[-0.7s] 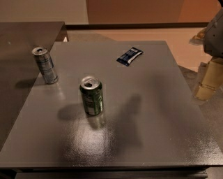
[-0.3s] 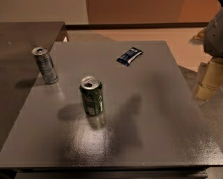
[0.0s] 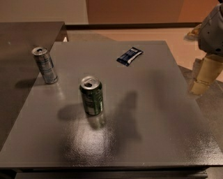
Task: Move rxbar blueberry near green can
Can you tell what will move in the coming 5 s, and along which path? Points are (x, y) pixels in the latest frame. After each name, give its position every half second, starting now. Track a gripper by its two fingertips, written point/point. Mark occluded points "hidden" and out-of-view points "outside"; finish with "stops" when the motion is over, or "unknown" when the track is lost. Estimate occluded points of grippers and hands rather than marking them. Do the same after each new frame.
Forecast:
robot gripper: (185, 38)/(192, 97) (161, 31)/(174, 83) (140, 27)/(158, 73) (123, 24)/(147, 66) (112, 24)/(143, 61) (111, 27)/(144, 58) (112, 31)/(148, 55) (112, 38)/(149, 58) (113, 43)/(149, 61) (113, 46)/(149, 64) (113, 48)/(148, 65)

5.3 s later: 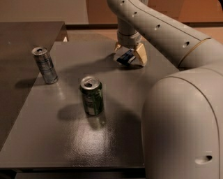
blue snack bar: (130, 56) (130, 57) (132, 57) (132, 56) (128, 56) (123, 59) (114, 69) (104, 74) (94, 75) (89, 76) (87, 79)
robot gripper: (115, 52)/(144, 66) (120, 55)/(140, 65) (124, 57)/(134, 62) (124, 56)/(133, 61) (120, 53)/(131, 61) (113, 55)/(126, 65) (104, 64)/(117, 74) (94, 69)/(108, 80) (83, 70)/(98, 80) (78, 72)/(93, 81) (76, 74)/(92, 83)

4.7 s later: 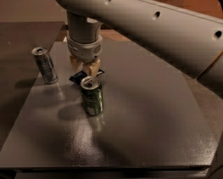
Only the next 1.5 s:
blue snack bar: (87, 77) (88, 80) (89, 84) (89, 87)
robot gripper: (76, 72)/(91, 82) (76, 75)/(92, 84) (77, 77)/(94, 87) (77, 79)/(95, 88)

